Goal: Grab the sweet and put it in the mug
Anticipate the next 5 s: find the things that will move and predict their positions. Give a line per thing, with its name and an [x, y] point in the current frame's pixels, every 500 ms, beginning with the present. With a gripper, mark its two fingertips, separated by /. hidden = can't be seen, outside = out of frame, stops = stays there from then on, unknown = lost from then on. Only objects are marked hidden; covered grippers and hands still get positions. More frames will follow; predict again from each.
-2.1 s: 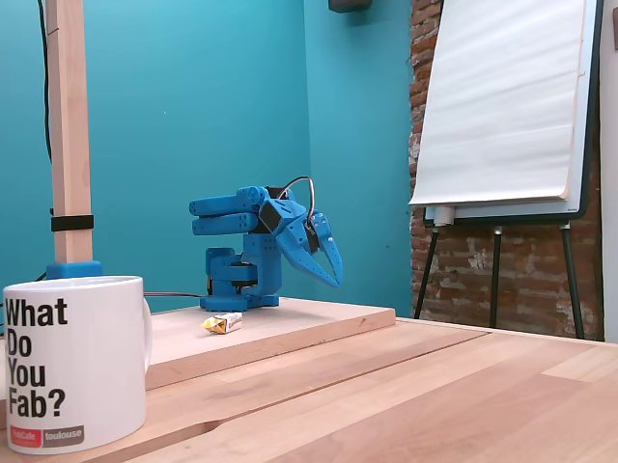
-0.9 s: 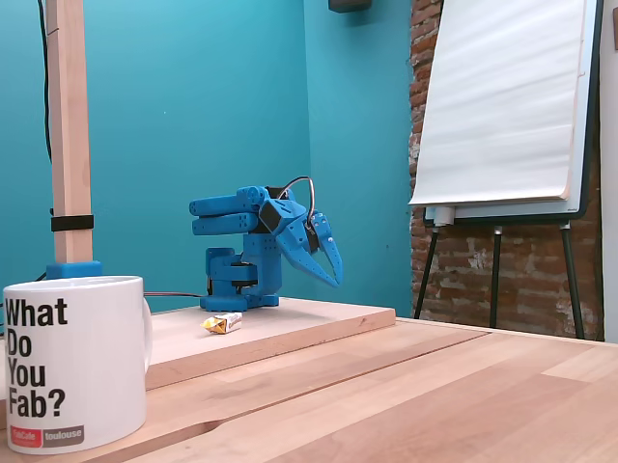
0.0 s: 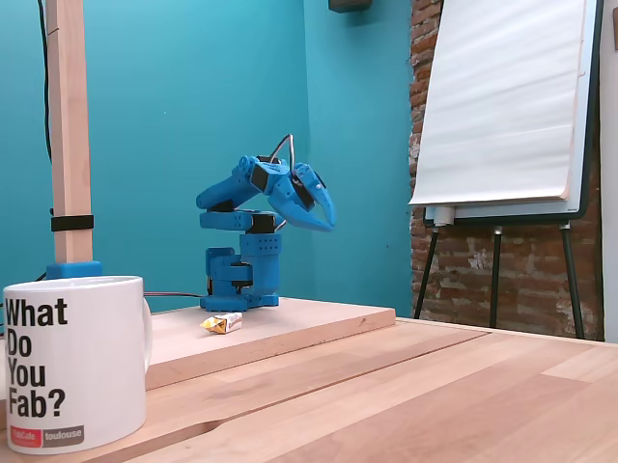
white and yellow wrapped sweet: [223, 323] [223, 323] [223, 323] [223, 323] [223, 323] [223, 323] [223, 323] [223, 323] [220, 323] [214, 323] [208, 323]
blue robot gripper: [329, 231]/[333, 227] [288, 278]/[293, 276] [273, 271]/[279, 268] [263, 282]/[314, 271] [248, 268]/[302, 263] [225, 275]/[276, 271] [211, 293]/[259, 290] [205, 311]/[254, 308] [201, 323]/[246, 321] [200, 324]/[236, 325] [199, 325]/[225, 329]

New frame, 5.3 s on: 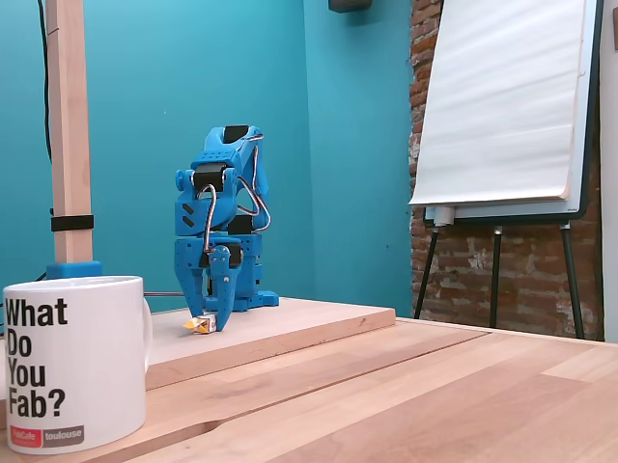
white and yellow wrapped sweet: [204, 323] [196, 259] [171, 216] [132, 195] [88, 196] [59, 194] [39, 193] [39, 192] hidden hidden hidden
blue robot gripper: [199, 326]/[219, 331] [189, 257]/[212, 264] [165, 208]/[185, 216] [128, 183]/[141, 192] [90, 183]/[93, 193] [65, 180]/[62, 188] [47, 179]/[40, 184] [46, 179]/[33, 190] [39, 188]/[24, 202] [70, 183]/[70, 186] [200, 149]/[204, 149]

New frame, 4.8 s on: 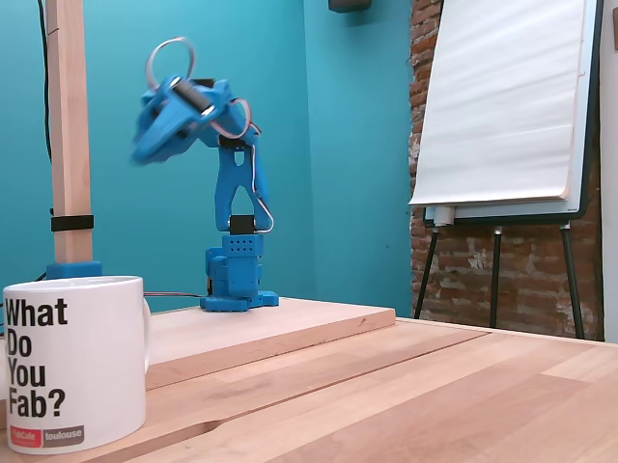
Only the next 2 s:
blue robot gripper: [133, 157]/[136, 159] [301, 136]/[306, 134] [312, 286]/[317, 284] [305, 300]/[310, 297] [299, 314]/[304, 310]

